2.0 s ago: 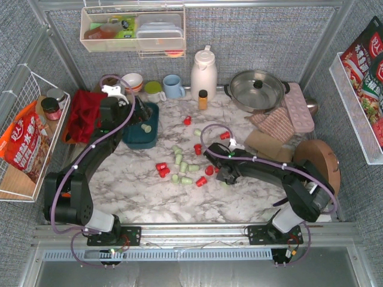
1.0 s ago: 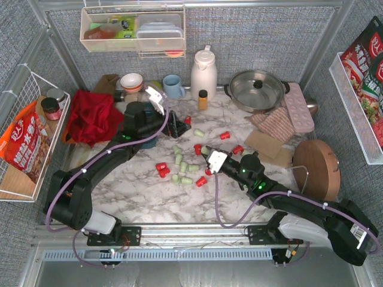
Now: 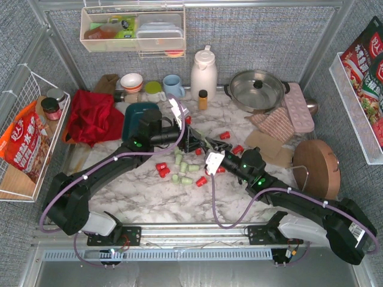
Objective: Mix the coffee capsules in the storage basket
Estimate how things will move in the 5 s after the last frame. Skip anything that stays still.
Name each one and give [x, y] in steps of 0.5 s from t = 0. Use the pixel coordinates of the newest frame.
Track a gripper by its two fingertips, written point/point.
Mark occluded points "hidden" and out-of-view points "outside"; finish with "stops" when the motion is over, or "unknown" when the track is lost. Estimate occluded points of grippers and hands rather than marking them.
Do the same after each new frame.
green coffee capsule: [207, 143] [205, 142] [198, 138] [164, 114] [145, 122] [144, 139] [144, 140] [145, 139] hidden hidden hidden
red coffee capsule: [220, 169] [220, 169] [220, 169] [220, 169] [220, 169] [220, 169] hidden hidden hidden [218, 148] [215, 151]
robot's left gripper: [201, 135]/[207, 143] [204, 137]/[209, 142] [204, 136]/[206, 139] [162, 112]/[166, 113] [137, 117]/[145, 116] [127, 115]/[145, 112] [122, 114]/[138, 107] [131, 111]/[145, 105] [179, 120]/[188, 122] [202, 140]/[208, 145] [205, 143]/[210, 148]
robot's right gripper: [202, 144]/[205, 139] [200, 142]/[202, 137] [199, 146]/[206, 132] [207, 145]/[223, 125] [213, 151]/[233, 144] [215, 168]/[232, 164] [212, 172]/[226, 168] [214, 168]/[223, 166] [213, 151]/[222, 145] [212, 152]/[219, 143] [207, 155]/[213, 145]

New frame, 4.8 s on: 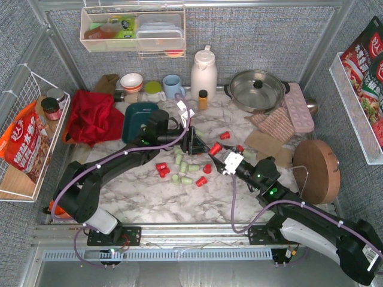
red coffee capsule: [215, 149] [214, 153] [209, 150] hidden hidden hidden hidden [151, 132] stops
red coffee capsule: [207, 169] [207, 169] [207, 169] [207, 169] [207, 169] [207, 169] [207, 169] hidden hidden [209, 149] [197, 144]
robot's left gripper: [206, 145]/[210, 150] [205, 140]/[209, 146] [209, 144]/[212, 150] [210, 146]/[213, 151] [211, 148]/[211, 148] [167, 120]/[171, 121] [145, 123]/[150, 122] [141, 122]/[154, 120] [147, 119]/[164, 119] [175, 134]/[186, 150] [189, 140]/[197, 162]
robot's right gripper: [209, 153]/[216, 143] [208, 157]/[214, 147] [204, 155]/[209, 145] [204, 154]/[209, 144] [202, 154]/[211, 139] [204, 157]/[220, 140] [205, 164]/[219, 161] [203, 167]/[215, 165] [206, 164]/[210, 163] [210, 145]/[215, 144] [196, 143]/[201, 142]

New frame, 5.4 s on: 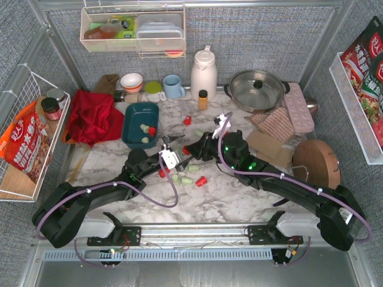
red coffee capsule: [186, 149] hidden hidden hidden [136, 141] [135, 141] hidden [135, 141] stops
red coffee capsule: [201, 181] [201, 181] [201, 181] hidden hidden hidden hidden hidden hidden hidden [173, 143]
robot's left gripper: [185, 136]/[195, 155] [187, 140]/[192, 150] [151, 122]/[159, 126] [134, 122]/[152, 127] [130, 116]/[150, 120] [131, 115]/[151, 120] [156, 121]/[172, 136] [186, 138]/[193, 160] [192, 146]/[195, 160] [192, 148]/[194, 156] [175, 133]/[179, 139]
robot's right gripper: [187, 147]/[191, 146] [185, 147]/[194, 145] [198, 161]/[213, 159] [194, 181]/[210, 182] [192, 185]/[206, 177] [196, 184]/[202, 179] [201, 163]/[210, 162] [191, 148]/[197, 147] [183, 151]/[188, 149] [183, 151]/[188, 150] [192, 148]/[202, 145]

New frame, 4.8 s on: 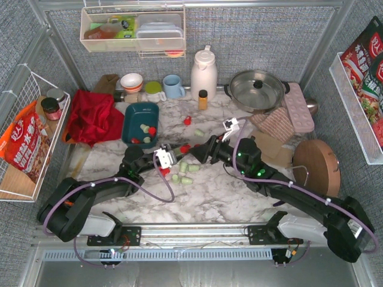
red coffee capsule: [185, 148] [157, 135] hidden [141, 142] hidden [141, 142] stops
green coffee capsule: [193, 168] hidden hidden hidden hidden [199, 149] [190, 149] [184, 147] [175, 139] hidden hidden
robot's left gripper: [188, 145]/[191, 152] [149, 122]/[154, 126] [135, 120]/[151, 128] [132, 114]/[150, 123] [152, 118]/[167, 131] [184, 137]/[191, 158] [192, 142]/[197, 165] [191, 145]/[195, 158] [168, 127]/[175, 136] [137, 120]/[146, 123] [130, 119]/[146, 121]
robot's right gripper: [190, 149]/[198, 146] [189, 164]/[201, 161] [187, 171]/[200, 166] [190, 169]/[201, 165] [195, 165]/[202, 162] [197, 152]/[203, 150] [185, 154]/[190, 152] [182, 153]/[188, 150] [195, 150]/[208, 147] [185, 176]/[198, 171] [180, 180]/[194, 176]

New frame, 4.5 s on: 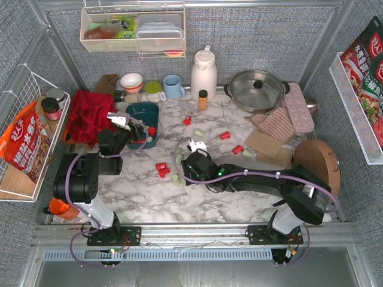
green coffee capsule: [187, 181] hidden hidden [197, 157] [196, 149] [186, 155] [181, 151] [164, 138] [146, 140] stops
robot's left gripper: [137, 120]/[146, 123] [130, 119]/[146, 121] [132, 115]/[148, 119] [152, 118]/[165, 130] [188, 140]/[193, 163] [191, 143]/[195, 163] [192, 148]/[195, 158] [163, 127]/[169, 135] [128, 118]/[145, 125] [127, 112]/[144, 119] [139, 112]/[156, 122]
robot's right gripper: [185, 176]/[198, 172] [180, 180]/[194, 176] [183, 179]/[192, 177] [196, 159]/[205, 158] [197, 150]/[206, 147] [187, 156]/[194, 153] [185, 155]/[193, 152] [189, 154]/[202, 150] [181, 169]/[194, 164] [176, 166]/[187, 162] [184, 166]/[190, 164]

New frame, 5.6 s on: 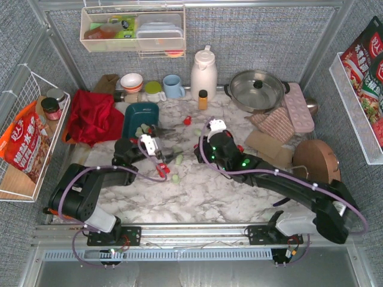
green coffee capsule: hidden hidden [180, 158] hidden hidden hidden hidden [132, 134] stops
green coffee capsule: [175, 178] [175, 178] [175, 178] [175, 178] [175, 178] [175, 178] hidden hidden hidden hidden [203, 148]
robot's left gripper: [176, 131]/[184, 152] [192, 144]/[196, 167] [192, 147]/[195, 161] [189, 144]/[192, 156] [144, 119]/[153, 126] [127, 113]/[145, 121] [122, 105]/[141, 111] [122, 105]/[141, 111] [124, 105]/[143, 111] [154, 111]/[168, 126] [191, 136]/[195, 159]
robot's right gripper: [196, 150]/[203, 149] [189, 152]/[195, 150] [182, 154]/[188, 152] [186, 153]/[196, 149] [196, 152]/[208, 148] [185, 165]/[198, 160] [168, 175]/[179, 168] [171, 177]/[179, 171] [174, 176]/[178, 173] [197, 156]/[202, 154] [207, 145]/[212, 143]

